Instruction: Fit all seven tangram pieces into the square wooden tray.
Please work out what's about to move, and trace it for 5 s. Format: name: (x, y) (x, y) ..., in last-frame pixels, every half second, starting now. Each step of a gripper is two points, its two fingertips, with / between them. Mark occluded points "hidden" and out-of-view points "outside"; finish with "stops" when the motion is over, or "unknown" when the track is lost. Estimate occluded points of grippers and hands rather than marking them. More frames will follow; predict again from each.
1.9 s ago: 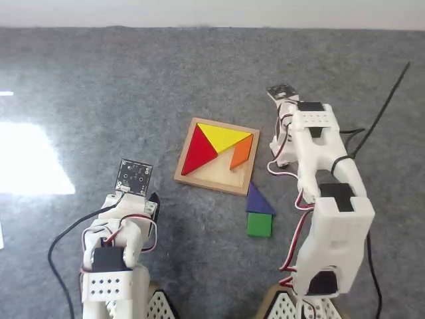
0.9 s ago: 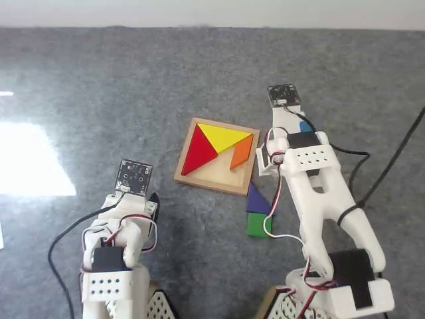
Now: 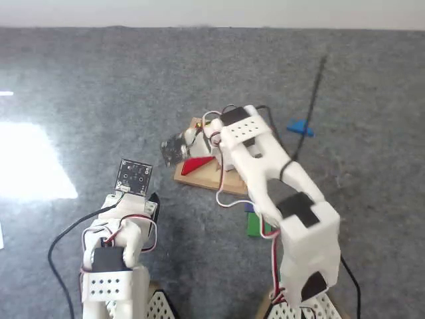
right gripper: (232, 161)/(228, 148) (230, 161)/(221, 151) (230, 161)/(221, 149) (227, 149)/(230, 136) (227, 161)/(238, 151) (221, 176)/(232, 166) (218, 176)/(228, 168) (222, 169)/(233, 160) (240, 163)/(251, 156) (273, 195)/(288, 188) (266, 211)/(281, 200)

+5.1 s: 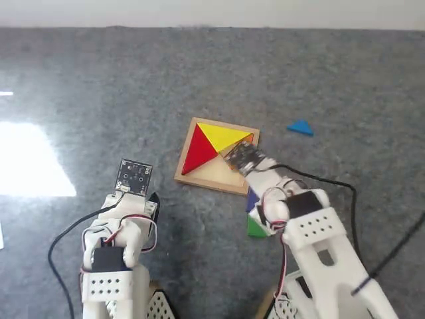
green square: (260, 225) (260, 225) hidden hidden hidden (270, 177) hidden hidden hidden hidden hidden
purple triangle: (258, 201) hidden hidden hidden hidden (265, 191) stops
right gripper: (263, 215)/(278, 203) (253, 226)/(270, 211) (247, 223)/(272, 222) (253, 212)/(275, 207) (259, 201)/(278, 191) (257, 183)/(274, 168) (229, 169)/(244, 153) (214, 170)/(229, 155) (212, 171)/(228, 156) (210, 172)/(227, 158) (208, 174)/(225, 160)

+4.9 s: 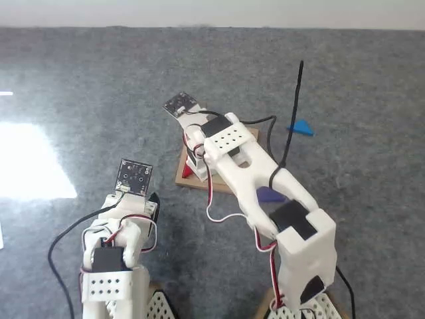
right gripper: (209, 173)/(226, 159) (207, 175)/(224, 160) (205, 173)/(222, 158) (205, 172)/(223, 157) (209, 168)/(228, 153) (256, 169)/(275, 157) (281, 146)/(299, 133) (289, 140)/(303, 124) (295, 139)/(305, 122) (298, 141)/(305, 122) (290, 151)/(296, 131)

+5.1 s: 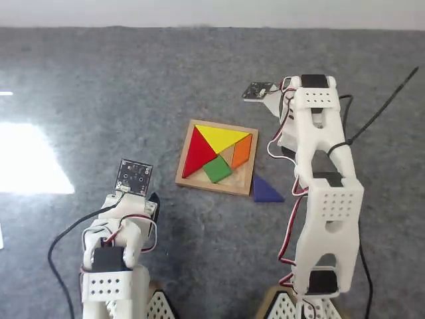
small blue triangle: hidden (291, 137) hidden (292, 142) hidden (278, 151) hidden hidden hidden hidden (197, 175)
right gripper: (288, 154)/(294, 133) (291, 152)/(294, 132) (291, 148)/(294, 131) (289, 150)/(292, 137) (278, 160)/(282, 148) (264, 157)/(271, 145) (234, 167)/(240, 155) (204, 176)/(209, 164) (209, 183)/(216, 171) (223, 188)/(232, 177) (238, 194)/(248, 182)

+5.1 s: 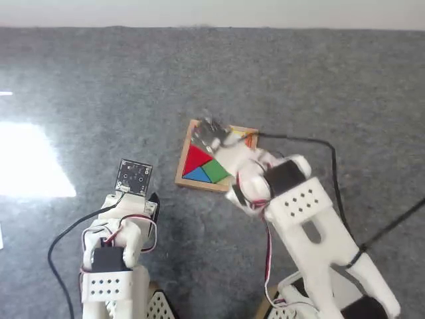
right gripper: (240, 195)/(252, 183) (245, 199)/(259, 186) (248, 200)/(265, 186) (255, 200)/(274, 186) (252, 201)/(270, 187) (250, 202)/(269, 188) (252, 203)/(271, 189) (252, 203)/(271, 190) (253, 203)/(271, 190) (250, 202)/(270, 189) (249, 202)/(270, 189)

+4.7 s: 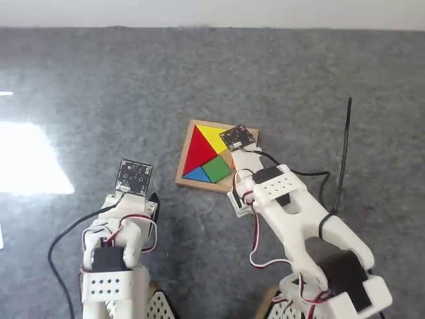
purple triangle: hidden hidden (260, 213) hidden hidden hidden hidden hidden hidden (260, 222) hidden
right gripper: (248, 201)/(270, 188) (249, 203)/(270, 189) (249, 205)/(270, 191) (247, 219)/(266, 203) (244, 231)/(262, 213) (248, 227)/(266, 210) (250, 226)/(268, 209) (250, 227)/(267, 210) (251, 218)/(265, 201) (253, 202)/(262, 184) (247, 213)/(257, 196)

